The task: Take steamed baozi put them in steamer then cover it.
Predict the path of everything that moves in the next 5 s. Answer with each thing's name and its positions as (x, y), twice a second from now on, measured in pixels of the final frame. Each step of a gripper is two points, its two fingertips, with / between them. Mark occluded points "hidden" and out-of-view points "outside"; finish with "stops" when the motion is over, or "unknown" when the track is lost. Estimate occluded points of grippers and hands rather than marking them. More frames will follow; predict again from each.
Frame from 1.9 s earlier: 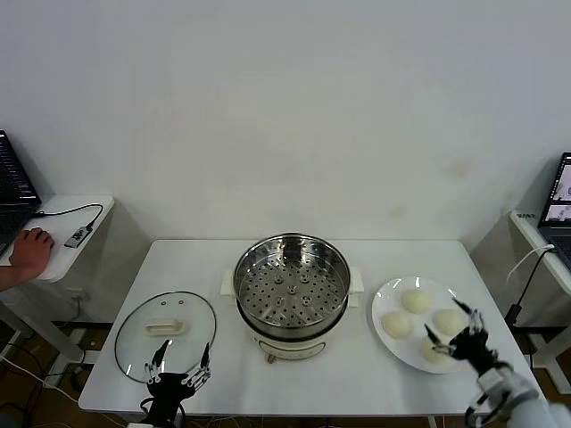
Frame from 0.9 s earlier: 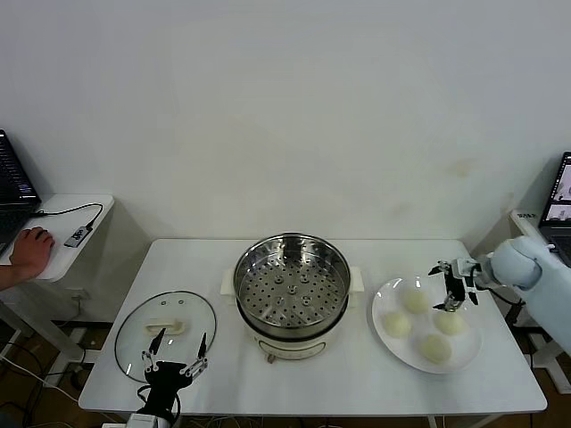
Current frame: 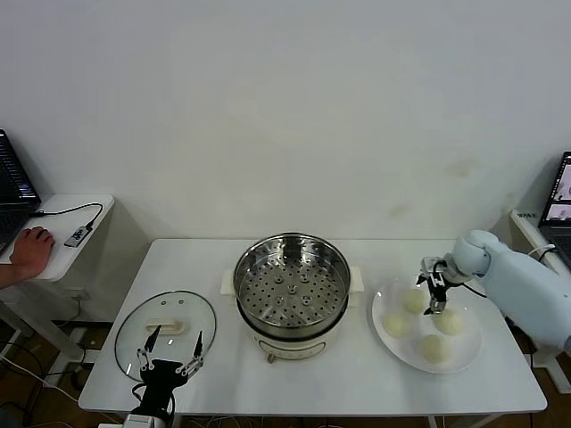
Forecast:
white baozi: (416, 301) (416, 301) (414, 285) (405, 258) (355, 223) (303, 243) (292, 258) stops
robot's left gripper: (161, 328)/(202, 334) (161, 328)/(201, 334) (160, 327)/(201, 334) (163, 325)/(203, 333) (157, 323)/(198, 330) (151, 324)/(193, 330) (149, 322)/(190, 329) (150, 321)/(192, 327) (152, 316)/(194, 323) (150, 314)/(192, 322) (144, 317)/(186, 323)
robot's right gripper: (419, 289)/(425, 317) (418, 294)/(422, 315) (421, 287)/(425, 306) (401, 241)/(405, 261) (340, 218)/(350, 238) (295, 242)/(312, 257) (284, 257)/(304, 267) (281, 247)/(310, 261) (337, 225)/(357, 254) (402, 265)/(415, 298) (411, 296)/(422, 329)

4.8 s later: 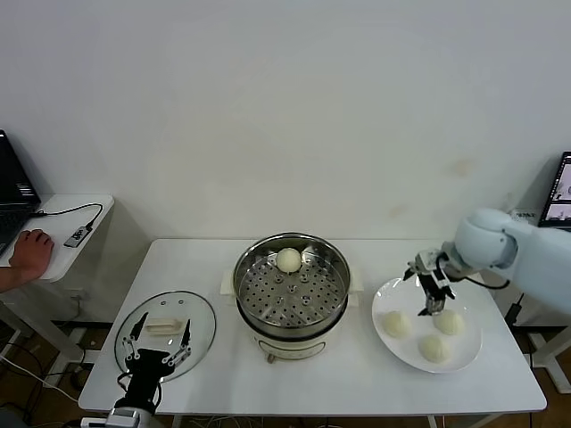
white baozi: (397, 325) (397, 325) (397, 325) (395, 309) (392, 282) (376, 260) (314, 258) (274, 275) (264, 282) stops
robot's left gripper: (148, 315)/(189, 322) (141, 318)/(183, 324) (140, 317)/(182, 324) (139, 317)/(182, 323) (144, 313)/(186, 320) (145, 309)/(187, 316) (137, 308)/(180, 314) (132, 308)/(175, 313) (130, 309)/(174, 314) (134, 308)/(178, 314) (140, 310)/(183, 316)
robot's right gripper: (410, 288)/(421, 321) (407, 305)/(417, 337) (397, 313)/(406, 342) (399, 315)/(405, 337) (408, 289)/(412, 311) (374, 246)/(377, 269) (310, 251)/(312, 274) (275, 268)/(275, 290) (266, 268)/(266, 298) (299, 248)/(306, 281) (378, 261)/(391, 295)

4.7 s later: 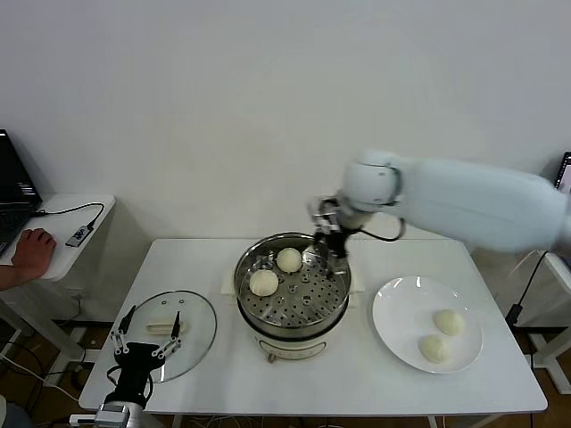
white baozi: (434, 349) (434, 349) (434, 349) (435, 348) (437, 346) (438, 345) (426, 308) (381, 273) (329, 261) (295, 282) (289, 298)
robot's left gripper: (136, 308)/(179, 314) (143, 311)/(186, 318) (140, 314)/(183, 321) (138, 315)/(182, 321) (139, 315)/(182, 321) (138, 313)/(182, 319) (137, 308)/(181, 314) (137, 305)/(181, 312) (130, 305)/(174, 311) (125, 303)/(170, 308) (125, 304)/(170, 308)
robot's right gripper: (328, 249)/(338, 282) (408, 274)/(421, 309) (436, 315)/(449, 350) (438, 332)/(450, 367) (436, 338)/(446, 367) (438, 337)/(445, 360) (429, 303)/(434, 322) (392, 246)/(398, 266) (322, 254)/(334, 273) (284, 282)/(301, 296) (282, 297)/(303, 306)

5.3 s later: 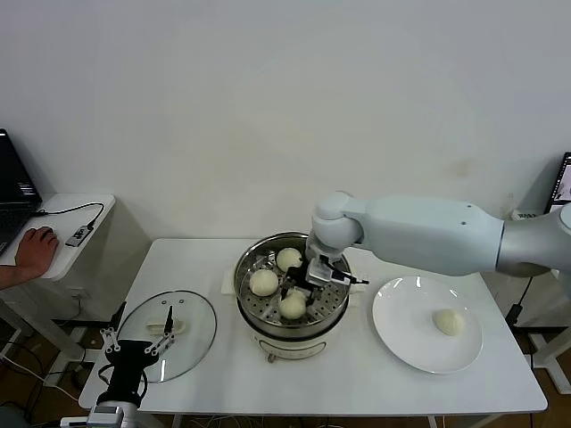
white baozi: (449, 322) (449, 322) (449, 322) (449, 322) (449, 322) (449, 322) (449, 322) (449, 322) (455, 312) (408, 278) (360, 244)
robot's left gripper: (126, 304)/(171, 309) (125, 302)/(171, 307) (128, 297)/(173, 303) (134, 297)/(179, 303) (131, 298)/(176, 303) (126, 299)/(172, 303) (125, 299)/(171, 303) (125, 299)/(171, 304) (125, 296)/(171, 301) stops
robot's right gripper: (285, 302)/(307, 310) (286, 286)/(319, 301) (340, 254)/(363, 282) (415, 266)/(432, 298) (451, 292)/(464, 325) (454, 305)/(464, 337) (451, 310)/(459, 338) (450, 316)/(457, 338) (456, 307)/(461, 326) (428, 258)/(432, 278) (365, 237)/(368, 258)

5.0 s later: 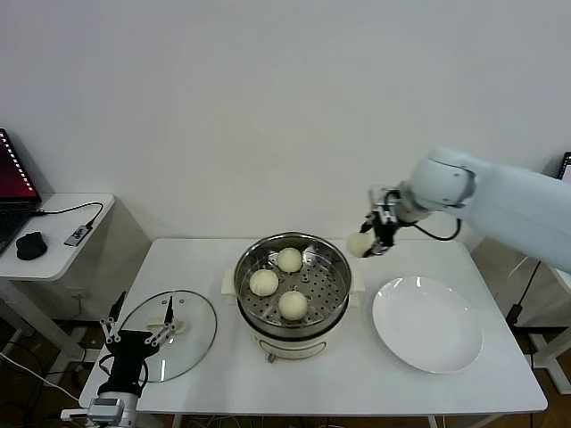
white baozi: (360, 244) (324, 257) (313, 274) stops
robot's left gripper: (126, 294)/(171, 299) (120, 293)/(167, 297) (119, 293)/(166, 297) (118, 293)/(165, 297) (122, 294)/(168, 298) (127, 300)/(173, 305) (139, 315)/(182, 321) (133, 332)/(165, 350) (144, 329)/(157, 351) (150, 310)/(156, 331) (158, 298)/(163, 319)
robot's right gripper: (365, 237)/(368, 258) (325, 250)/(326, 270) (318, 266)/(319, 287) (321, 259)/(321, 289) (329, 241)/(326, 275) (333, 219)/(313, 249) (420, 249)/(386, 264) (525, 306)/(481, 304) (560, 343)/(512, 334) (568, 359)/(519, 348) (569, 364)/(521, 353)

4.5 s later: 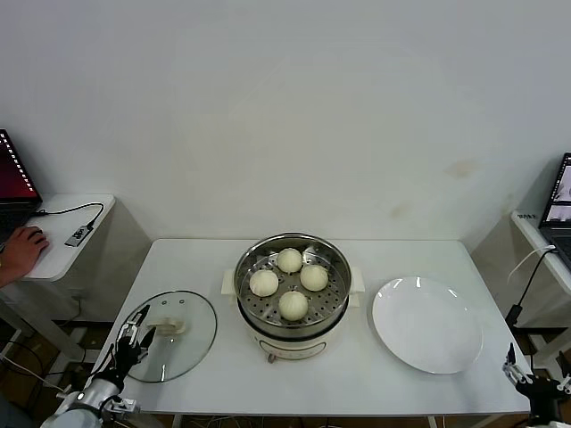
glass lid with cream handle: (166, 336) (163, 335) (161, 334) (158, 333) (160, 306) (162, 279) (211, 266) (242, 271) (273, 275) (292, 278) (293, 279)
robot's left gripper: (150, 310)/(156, 331) (158, 298)/(163, 319) (165, 296)/(169, 313) (162, 303)/(163, 308) (143, 285)/(144, 287) (143, 243)/(144, 245) (209, 227)/(210, 229) (268, 226)/(268, 229) (291, 231)/(291, 233) (294, 243)/(294, 246) (294, 244)/(295, 246)
robot's right gripper: (568, 359)/(519, 348) (569, 364)/(521, 353) (566, 365)/(518, 354) (556, 362)/(509, 352) (534, 356)/(489, 348) (523, 353)/(479, 346) (517, 348)/(472, 341) (510, 348)/(466, 343) (502, 348)/(460, 343) (497, 348)/(456, 344) (496, 348)/(454, 345)

